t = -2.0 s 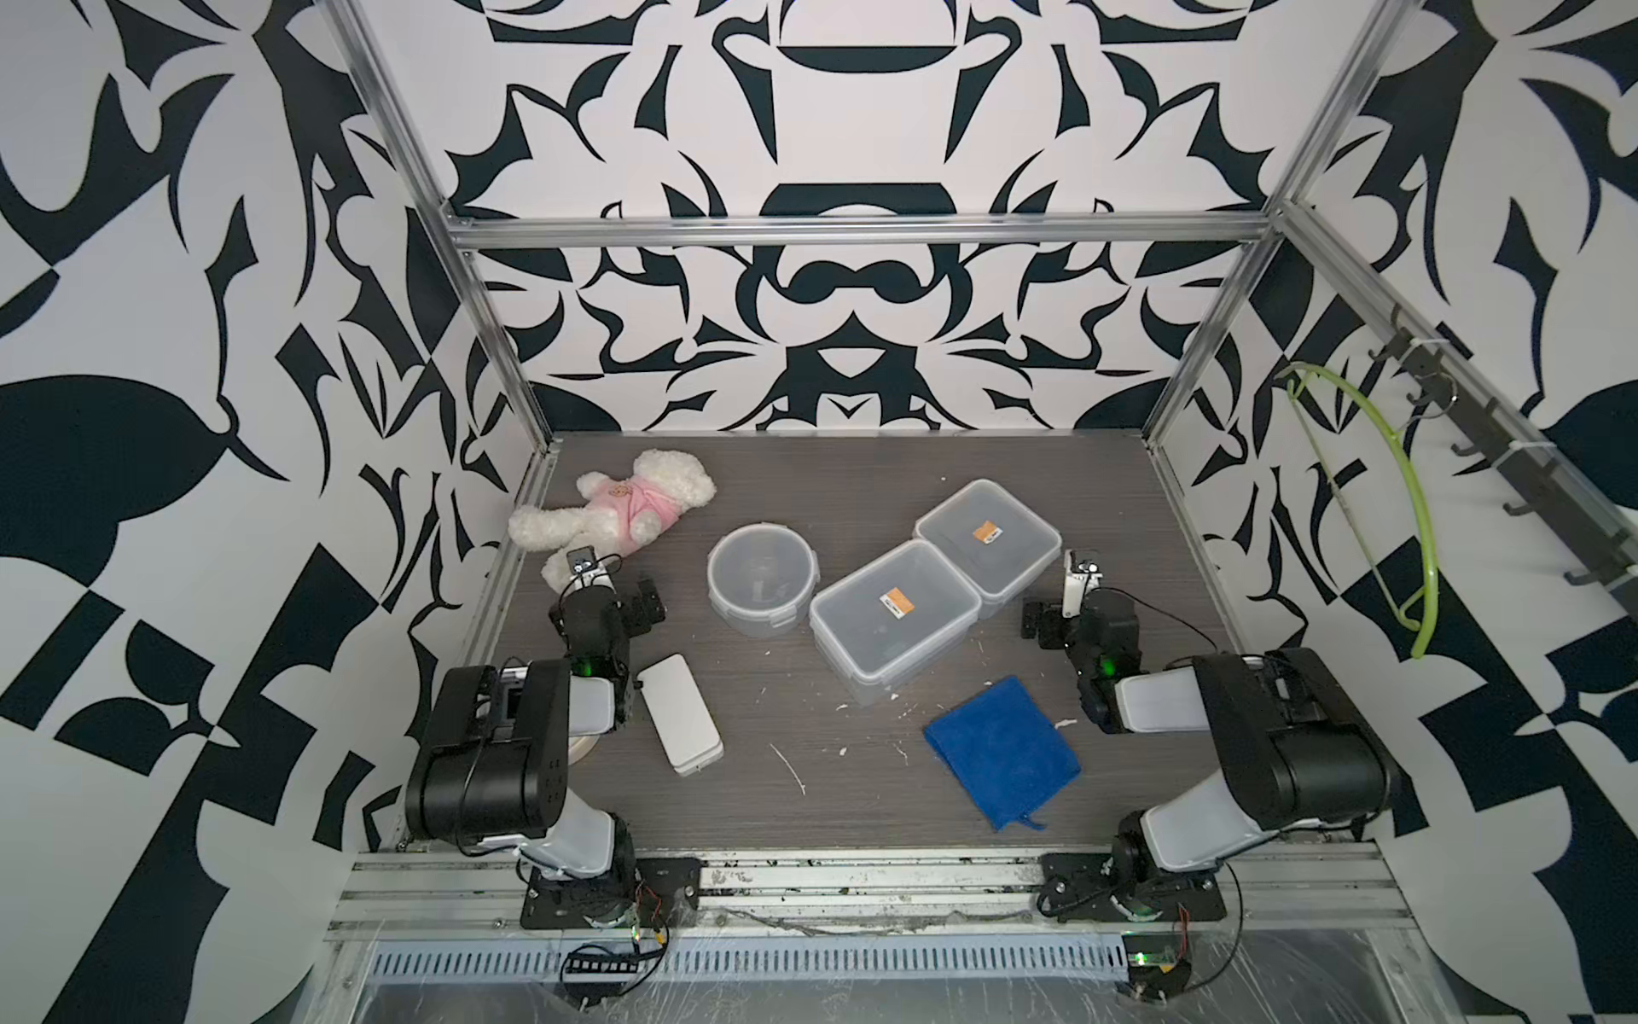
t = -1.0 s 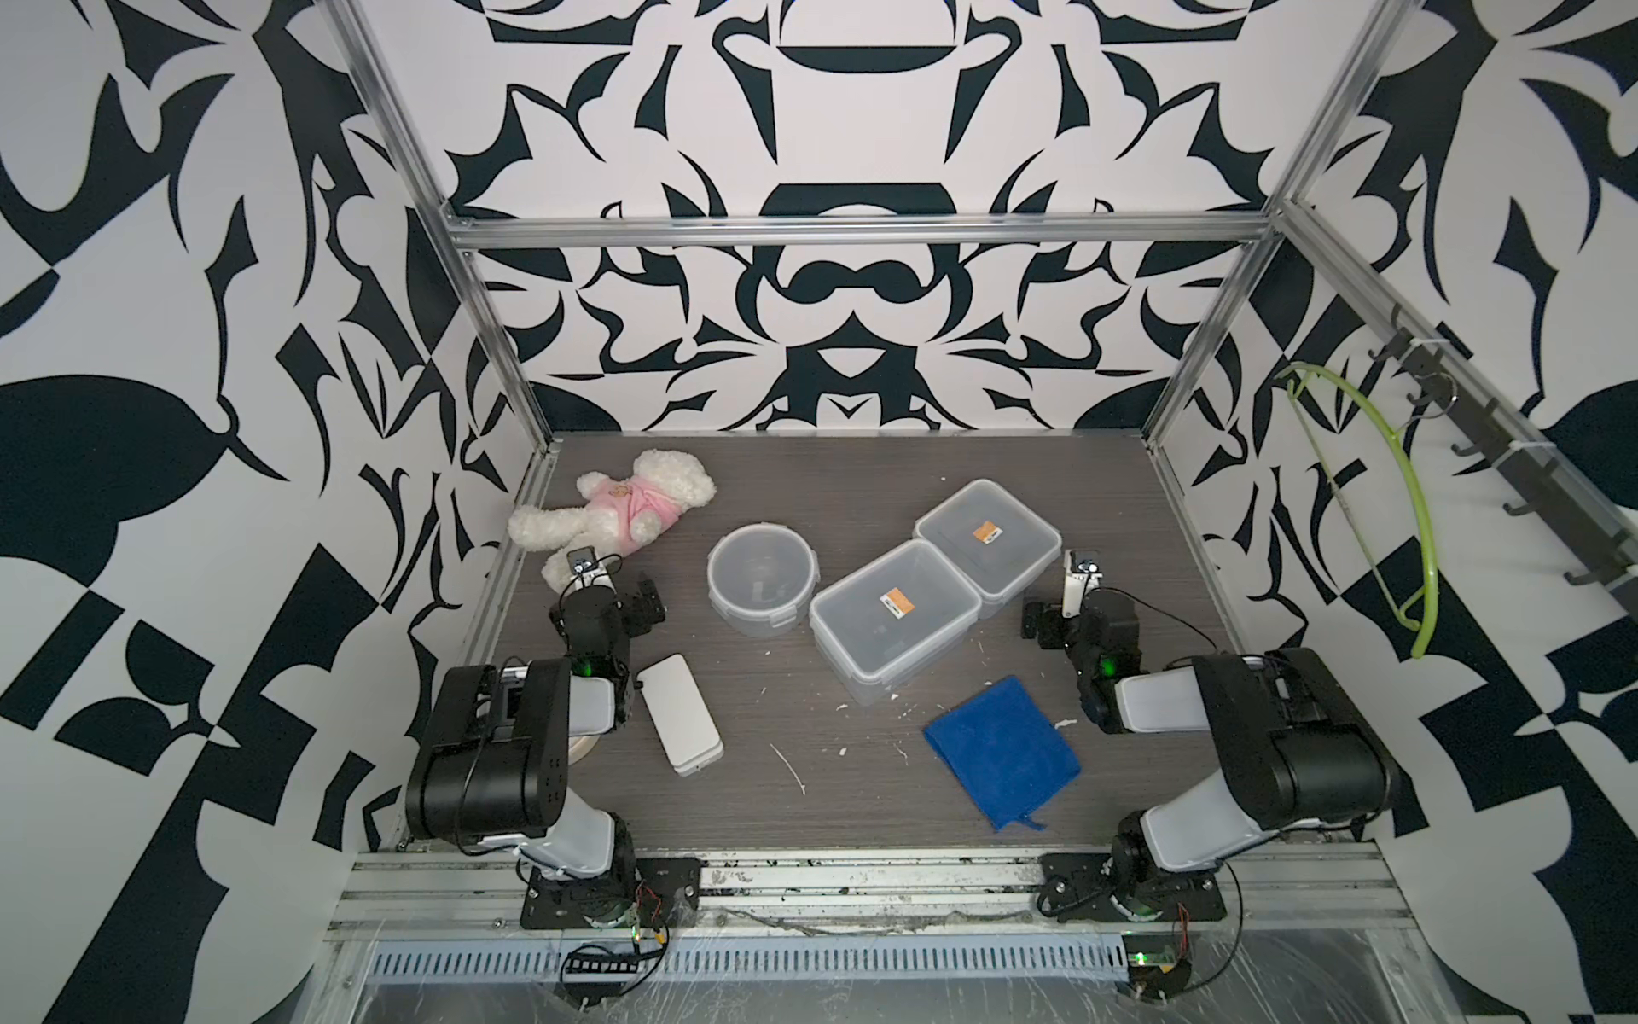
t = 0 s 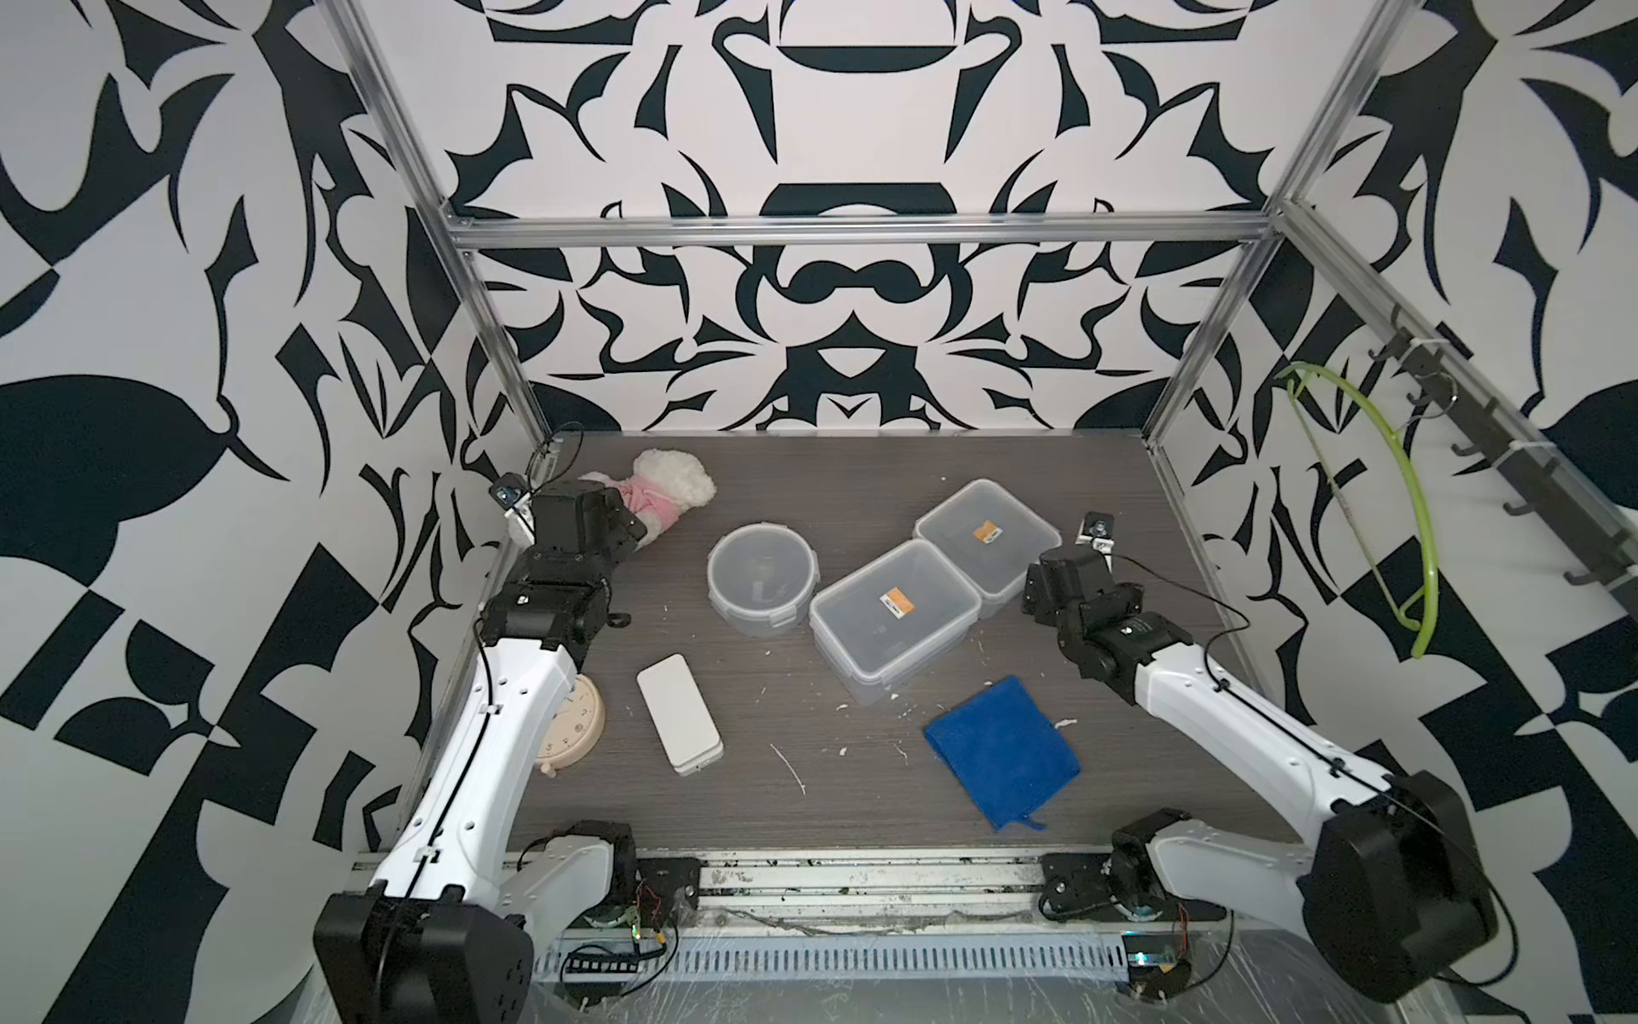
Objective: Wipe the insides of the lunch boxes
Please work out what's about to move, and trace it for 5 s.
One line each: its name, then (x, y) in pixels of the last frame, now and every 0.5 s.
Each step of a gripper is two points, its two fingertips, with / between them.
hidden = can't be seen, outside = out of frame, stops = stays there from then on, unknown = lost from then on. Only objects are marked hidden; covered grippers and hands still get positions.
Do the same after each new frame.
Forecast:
clear rectangular lunch box: (896, 614) (896, 614) (883, 602) (856, 577) (850, 571) (850, 571) (850, 571) (870, 544) (902, 504) (897, 506) (882, 510)
clear square lunch box: (985, 543) (985, 543) (985, 543) (991, 539) (1020, 517) (1037, 504) stops
robot's left gripper: (561, 553)/(611, 506) (743, 550)/(800, 534) (795, 565)/(851, 554) (807, 555)/(864, 544) (820, 543)/(880, 532) (801, 534)/(862, 523) (746, 512)/(802, 487) (755, 520)/(810, 494) (772, 516)/(825, 491) (811, 508)/(863, 485) (809, 493)/(863, 469)
robot's right gripper: (1045, 575)/(1116, 589) (998, 631)/(1032, 636) (925, 664)/(961, 664) (914, 588)/(951, 590) (966, 550)/(1003, 556) (907, 564)/(935, 559) (824, 668)/(832, 662) (844, 618)/(854, 612) (897, 569)/(917, 563) (966, 516)/(994, 521) (915, 560)/(938, 567)

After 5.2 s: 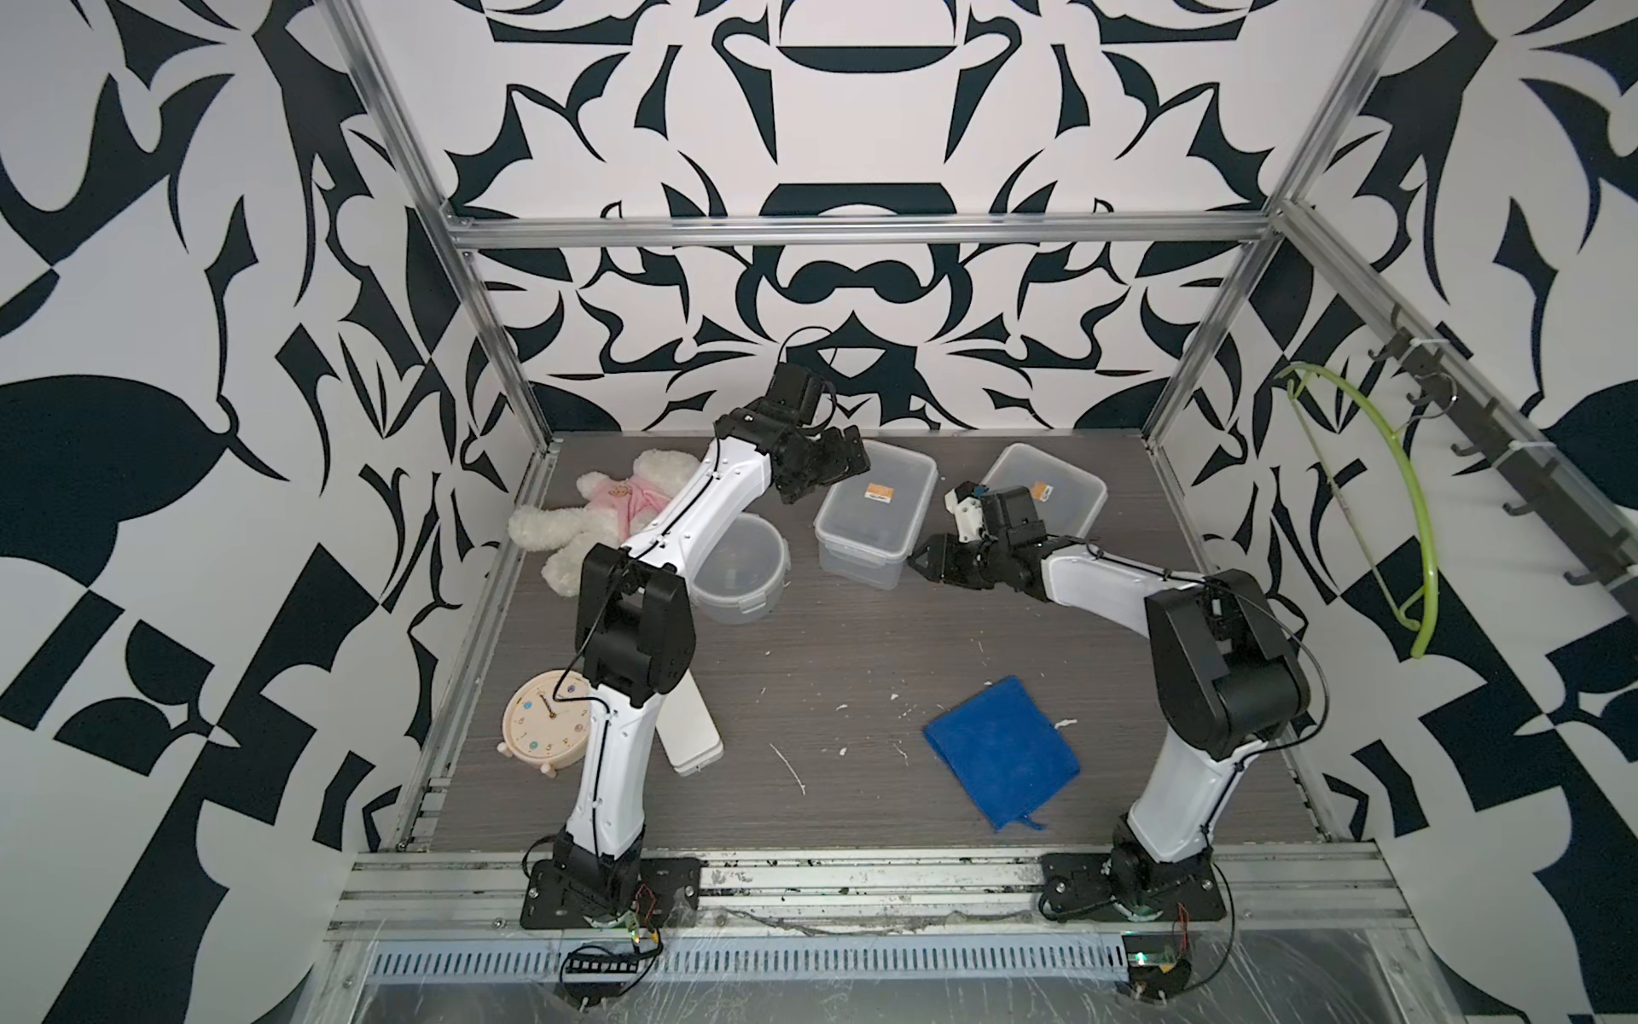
robot's left gripper: (813, 484)/(866, 461) (844, 502)/(888, 482) (852, 503)/(893, 483) (865, 497)/(900, 477) (869, 497)/(903, 478) (871, 497)/(903, 478) stops
robot's right gripper: (912, 560)/(936, 566) (934, 526)/(955, 533) (932, 524)/(943, 538) (932, 509)/(935, 523) (927, 508)/(929, 523) (919, 504)/(920, 516) (920, 505)/(921, 516) (922, 510)/(928, 522) (930, 511)/(931, 513) (922, 551)/(935, 564) (924, 526)/(929, 540)

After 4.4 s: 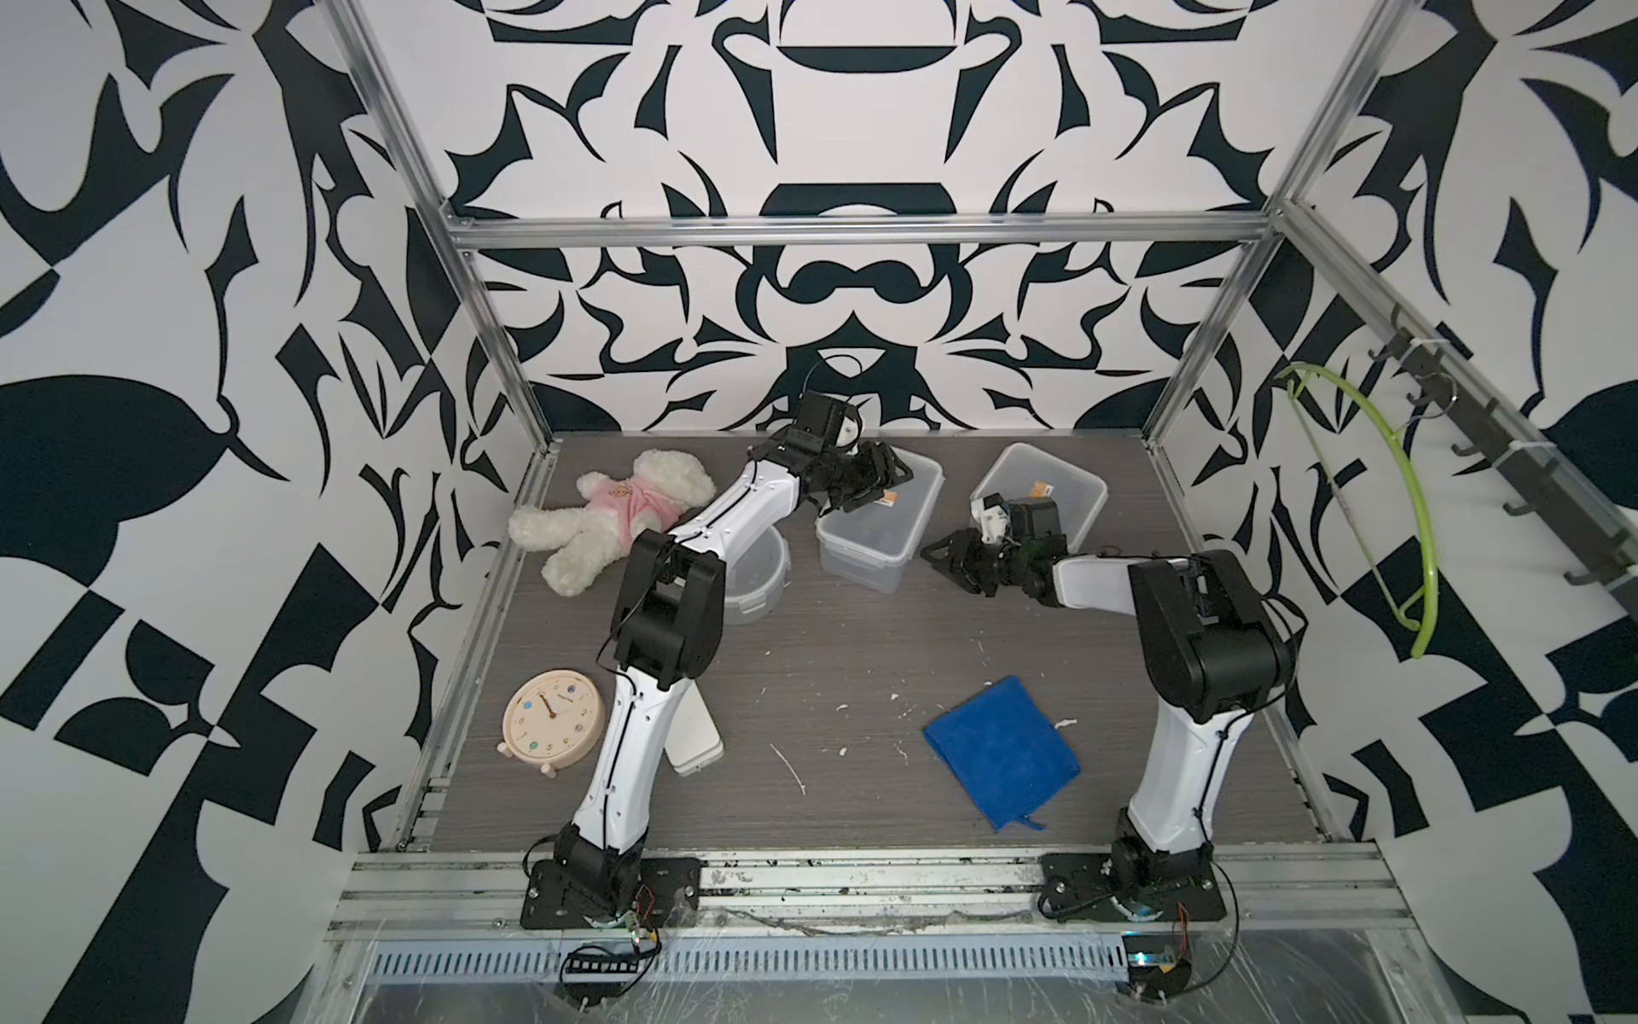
robot's right gripper: (924, 553)/(936, 565) (923, 526)/(930, 540) (923, 515)/(925, 527) (921, 512)/(922, 522) (923, 512)/(923, 522) (927, 515)/(933, 527) (926, 530)/(931, 535) (930, 523)/(938, 540) (932, 501)/(933, 519) (928, 497)/(928, 514) (932, 487)/(932, 499)

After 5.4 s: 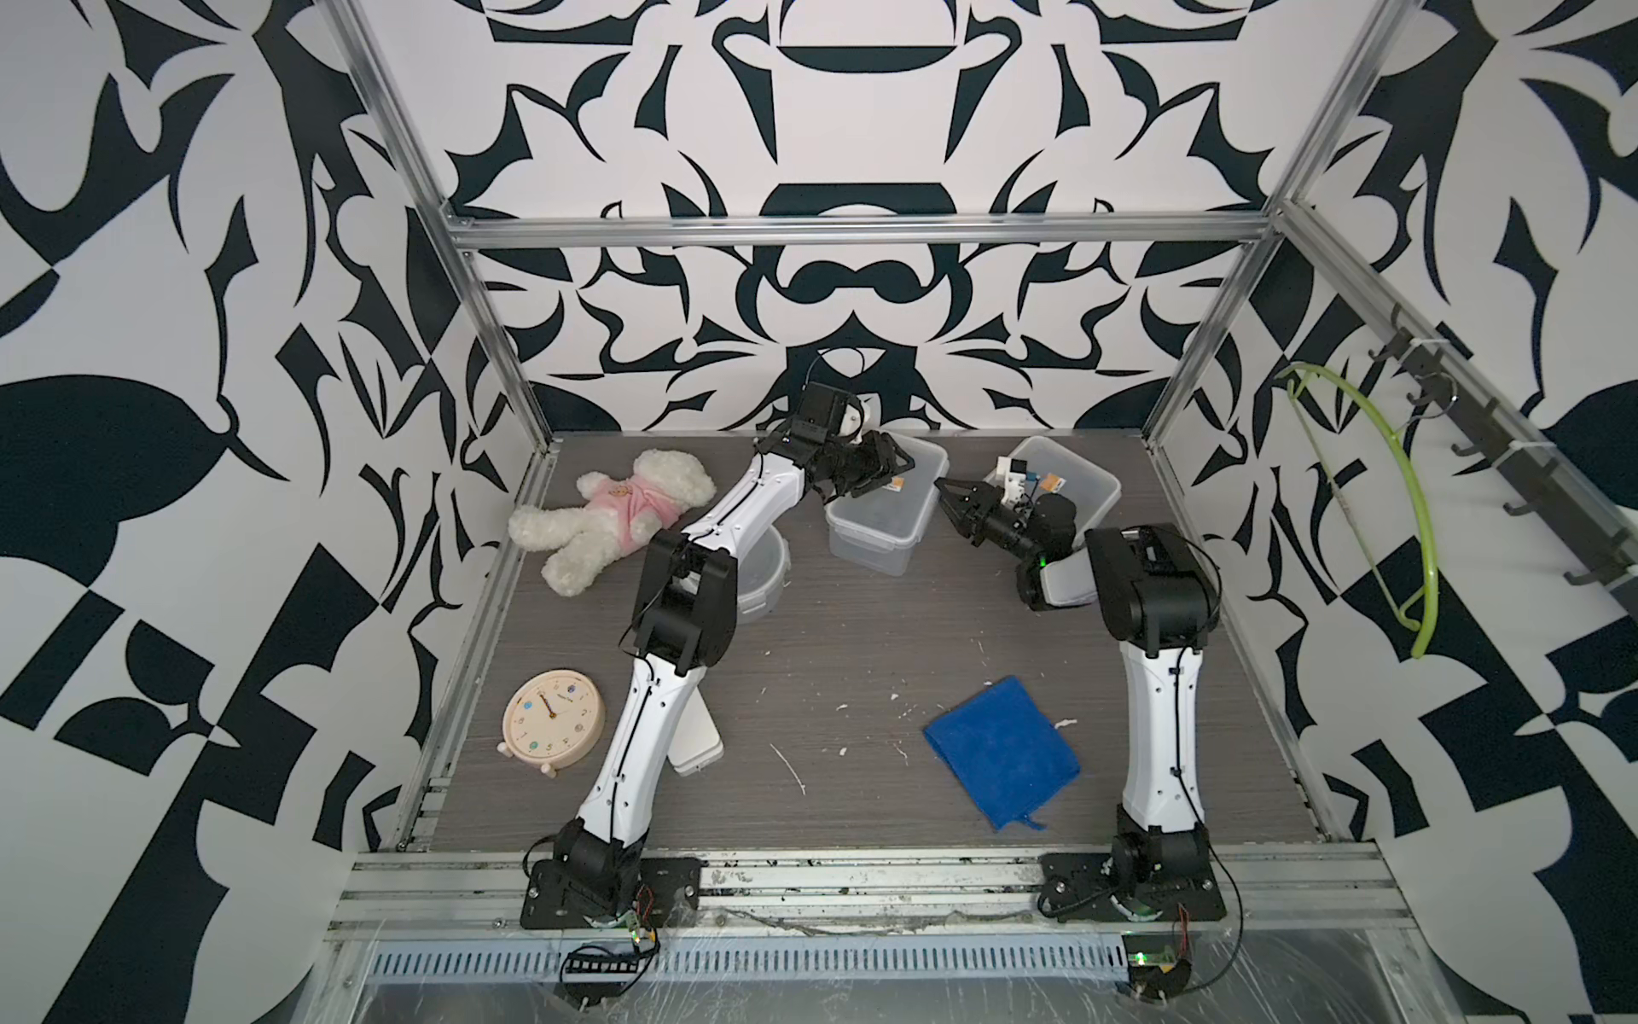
clear rectangular lunch box: (886, 502) (886, 502) (880, 504) (876, 512) (856, 500) (869, 504) (893, 503) (914, 501) (919, 495) stops
robot's left gripper: (890, 486)/(913, 472) (889, 486)/(910, 473) (893, 483)/(915, 471) (866, 498)/(900, 482) (775, 490)/(812, 467) (817, 514)/(851, 489) (874, 528)/(907, 504) (852, 541)/(883, 510) (876, 521)/(902, 487) (876, 492)/(900, 458) (871, 484)/(889, 455)
robot's right gripper: (934, 483)/(934, 494) (937, 486)/(943, 496) (945, 494)/(947, 495) (930, 521)/(948, 525) (916, 510)/(919, 510) (923, 498)/(926, 498) (920, 460)/(923, 459) (912, 474)/(914, 474) (940, 469)/(943, 469) (969, 447)/(971, 447) (958, 484)/(961, 484)

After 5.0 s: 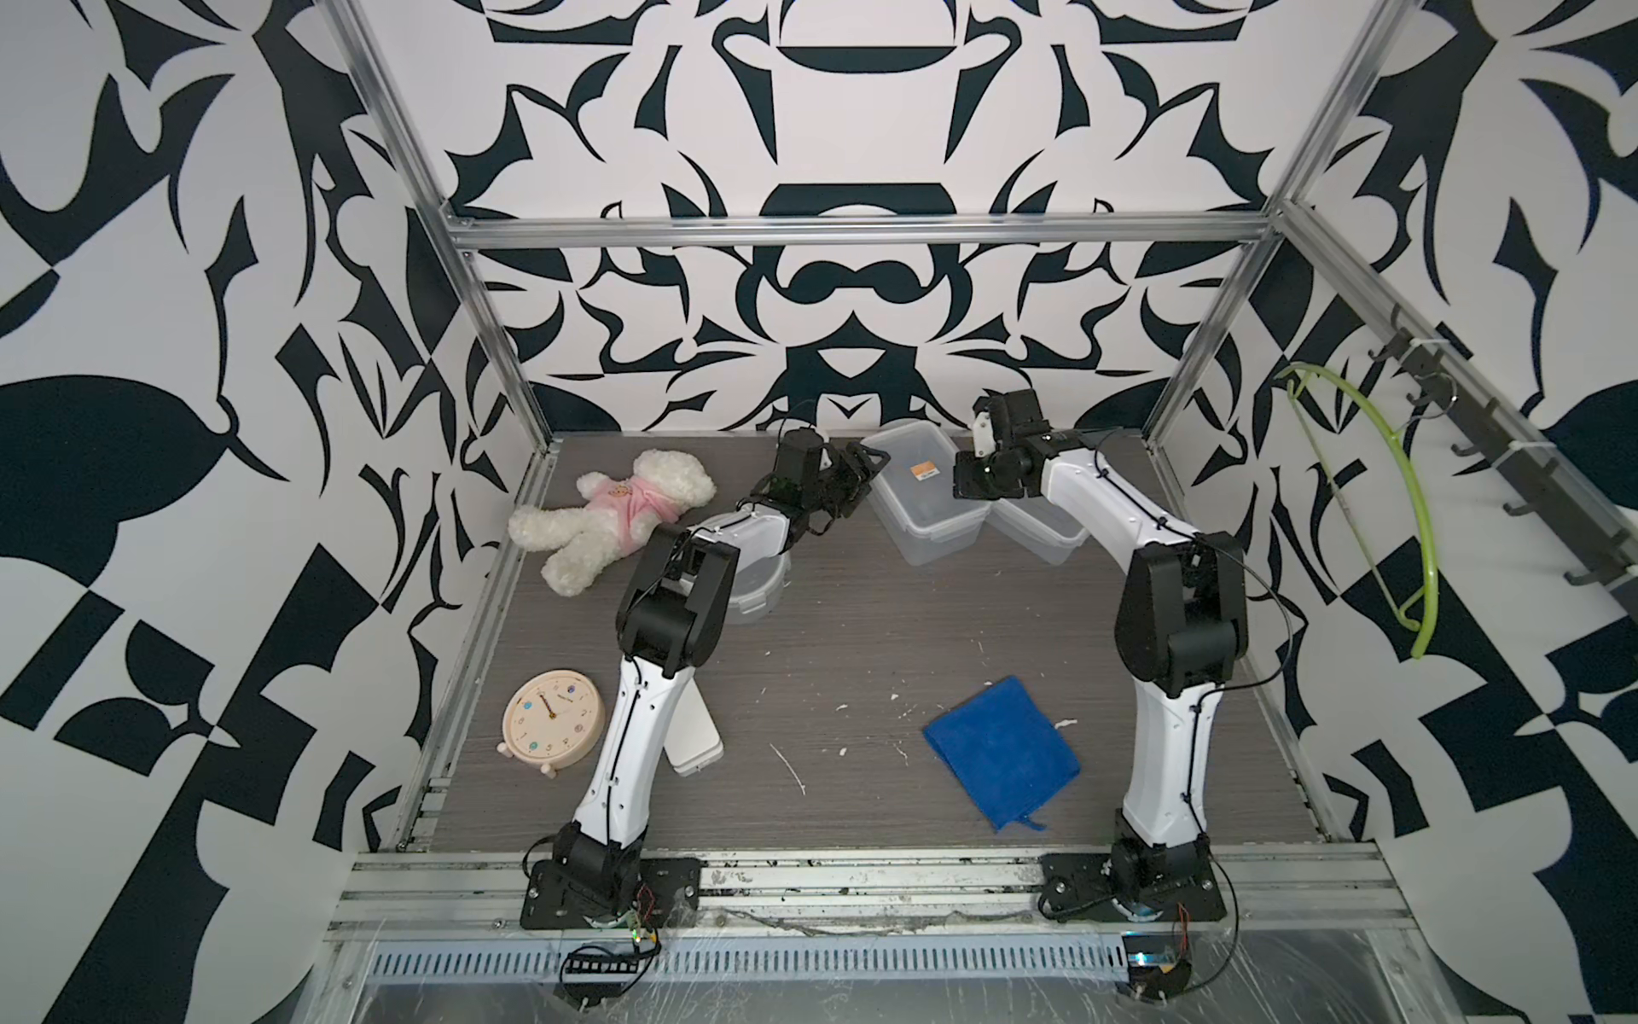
robot's left gripper: (872, 483)/(889, 455) (877, 476)/(885, 457) (877, 476)/(883, 462) (871, 484)/(880, 469) (863, 487)/(874, 472) (851, 508)/(872, 475) (861, 484)/(872, 458) (875, 470)/(887, 440) stops
robot's right gripper: (957, 484)/(960, 484) (941, 486)/(943, 486) (934, 481)/(936, 481) (927, 478)/(930, 478) (925, 477)/(927, 477) (920, 477)/(922, 477) (919, 476)/(921, 476) (920, 475)/(923, 475) (917, 471)/(919, 471) stops

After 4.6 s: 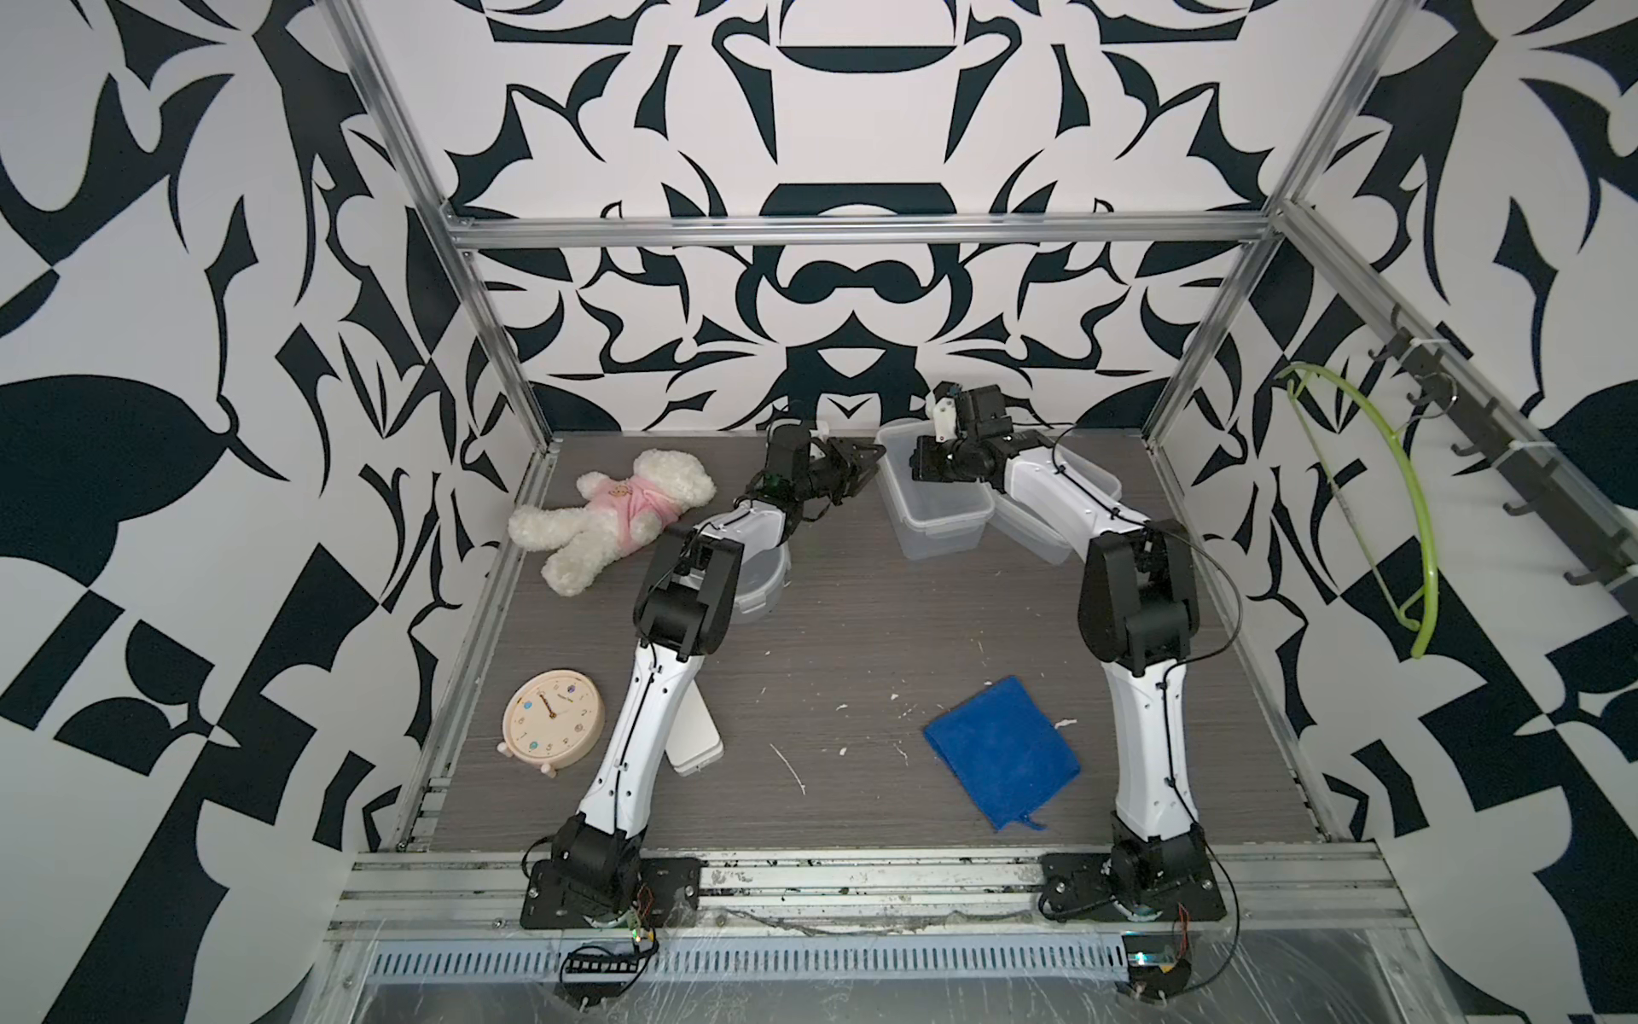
robot's left gripper: (881, 462)/(886, 449) (877, 466)/(885, 452) (863, 469)/(876, 455) (856, 477)/(869, 464) (840, 483)/(849, 473) (848, 521)/(873, 486) (878, 504)/(901, 472) (884, 510)/(904, 481) (891, 494)/(900, 478) (886, 487)/(893, 472) (881, 486)/(890, 471)
robot's right gripper: (910, 467)/(912, 467) (908, 464)/(910, 465) (906, 458)/(908, 458) (903, 460)/(905, 460) (897, 469)/(928, 468) (943, 465)/(977, 465) (935, 465)/(966, 465) (947, 455)/(983, 455) (945, 466)/(975, 467) stops

